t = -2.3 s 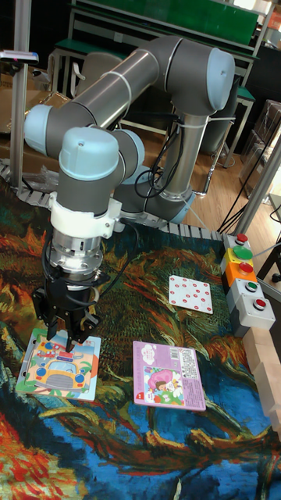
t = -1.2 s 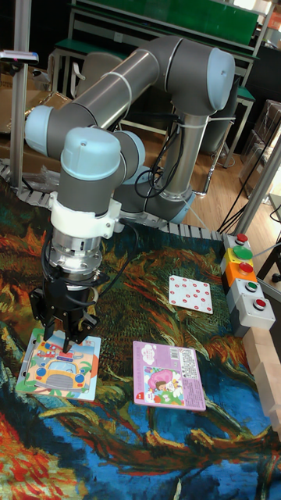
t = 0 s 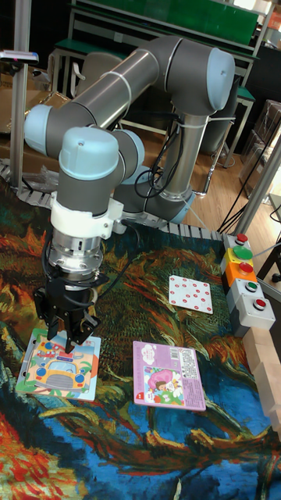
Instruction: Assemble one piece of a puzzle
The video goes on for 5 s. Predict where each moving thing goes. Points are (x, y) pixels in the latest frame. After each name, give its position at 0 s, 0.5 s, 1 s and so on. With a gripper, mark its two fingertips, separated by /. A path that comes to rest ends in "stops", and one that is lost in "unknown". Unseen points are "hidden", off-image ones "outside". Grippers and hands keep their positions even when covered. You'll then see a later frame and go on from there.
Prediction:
colorful puzzle piece: (58, 344) (58, 342) (57, 339) (53, 335) (50, 334) (48, 336) (46, 339) (45, 342) (44, 342) (44, 344) (43, 346)
black two-finger gripper: (50, 339)/(68, 352) (49, 337)/(67, 349) (48, 334)/(67, 345) (45, 330)/(63, 342) (42, 329)/(60, 341) (39, 331)/(57, 343) (38, 334)/(55, 346) (36, 337)/(54, 349) (36, 337)/(53, 350) (35, 338)/(52, 351) (34, 341)/(51, 354)

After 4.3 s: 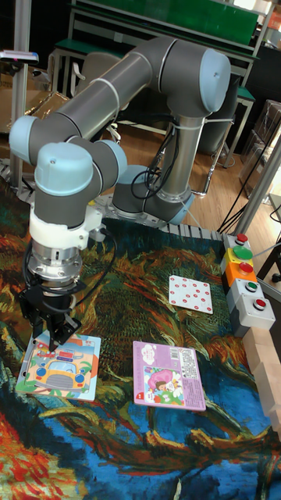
colorful puzzle piece: (44, 343) (43, 345) (43, 347) (44, 349) (44, 348) stops
black two-finger gripper: (36, 337)/(52, 350) (35, 339)/(52, 353) (34, 342)/(51, 355) (36, 344)/(53, 357) (36, 344)/(53, 357) (35, 342)/(52, 355) (35, 340)/(51, 353) (34, 339)/(50, 352) (34, 339)/(50, 352) (34, 340)/(51, 354) (34, 341)/(51, 355)

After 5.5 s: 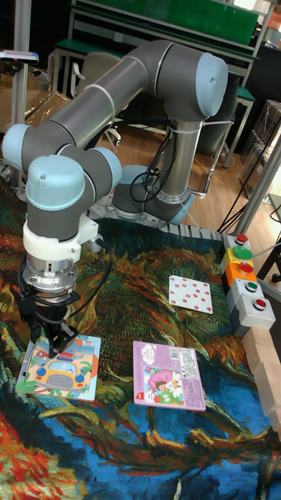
black two-finger gripper: (34, 342)/(52, 357) (38, 349)/(48, 359) (42, 356)/(45, 361) (46, 363)/(43, 364) (50, 365)/(46, 366) (55, 366)/(51, 366) (60, 365)/(57, 365) (64, 359)/(60, 360) (68, 354)/(64, 354) (70, 353)/(67, 353) (71, 356)/(68, 356)

